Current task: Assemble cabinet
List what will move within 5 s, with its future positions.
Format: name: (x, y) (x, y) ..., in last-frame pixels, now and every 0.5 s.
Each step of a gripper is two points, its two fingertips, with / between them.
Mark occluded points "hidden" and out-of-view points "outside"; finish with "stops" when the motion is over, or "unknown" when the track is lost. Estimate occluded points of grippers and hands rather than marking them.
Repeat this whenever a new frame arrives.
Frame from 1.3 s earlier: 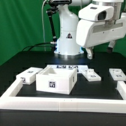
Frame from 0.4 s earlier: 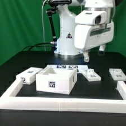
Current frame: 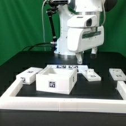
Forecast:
white cabinet body: (57, 79) (57, 79) (57, 79) (57, 79) (57, 79) (57, 79) (57, 79) (57, 79) (60, 80) (67, 82) (79, 85)
gripper: (81, 63)/(92, 59) (75, 66)/(84, 61) (74, 67)/(81, 62) (70, 67)/(75, 63) (67, 72)/(72, 66) (67, 76)/(73, 70) (69, 75)/(72, 71) (70, 73)/(70, 73) (70, 73)/(70, 73) (81, 76)/(81, 76) (83, 77)/(83, 76)

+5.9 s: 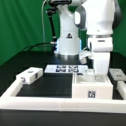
white cabinet body: (92, 87) (105, 90) stops
white cabinet door with handle: (118, 74) (118, 74) (118, 74) (118, 74) (118, 74) (118, 74) (118, 74) (118, 74) (118, 74) (117, 74) (113, 71)
gripper: (98, 80)/(98, 80) (109, 82)/(109, 82) (109, 82)/(109, 82) (110, 81)/(106, 75) (111, 69)/(109, 63) (118, 69)/(115, 63) (119, 69)/(116, 64) (121, 73)/(118, 67) (120, 75)/(118, 70) (119, 73)/(118, 73) (113, 70)/(113, 69)

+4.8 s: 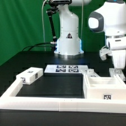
white cabinet door with handle: (117, 74) (106, 67) (105, 68) (105, 68) (105, 69) (106, 70) (106, 70) (106, 70) (106, 70) (107, 72) (107, 74)
gripper: (118, 73)/(117, 72) (107, 66)/(107, 65) (106, 66)/(106, 66) (105, 66)/(105, 66) (106, 68)/(106, 67) (107, 69)/(106, 68) (106, 69)/(106, 68) (107, 69)/(107, 68) (108, 69)/(107, 68) (107, 71)/(107, 70) (108, 72)/(108, 72)

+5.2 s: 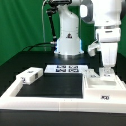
white cabinet door with handle: (107, 74) (108, 77) (110, 79) (112, 82) stops
gripper: (108, 72)/(108, 72) (108, 75)/(108, 75) (112, 80)/(111, 79) (113, 81)/(112, 81) (113, 81)/(113, 80) (115, 80)/(113, 74) (114, 68)/(111, 63) (107, 66)/(106, 61) (104, 66)/(98, 61) (101, 66)/(94, 62) (95, 69)/(87, 64)

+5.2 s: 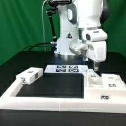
white cabinet door with handle: (91, 75) (91, 75) (91, 75) (91, 74) (88, 70) (85, 67) (86, 67) (88, 68) (91, 68) (92, 69) (92, 70)
gripper: (95, 70)/(87, 65) (96, 75)/(88, 70) (91, 74)/(90, 72) (91, 73)/(90, 73) (88, 68)/(88, 68) (86, 65)/(86, 64) (86, 64)/(86, 64) (89, 66)/(89, 65) (91, 67)/(91, 66) (93, 66)/(93, 66) (93, 67)/(93, 67)

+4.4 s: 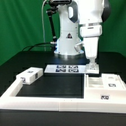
white cabinet door with handle: (92, 69) (92, 70) (93, 70) (93, 71) (94, 72) (94, 72) (93, 74) (93, 74) (94, 77) (94, 80) (94, 82)
gripper: (93, 66)/(93, 66) (93, 67)/(93, 67) (93, 67)/(93, 67) (93, 68)/(93, 67) (94, 70)/(94, 69) (94, 70)/(94, 69) (93, 72)/(92, 71) (92, 72)/(92, 71) (93, 74)/(92, 74) (94, 77)/(93, 77) (94, 80)/(94, 80)

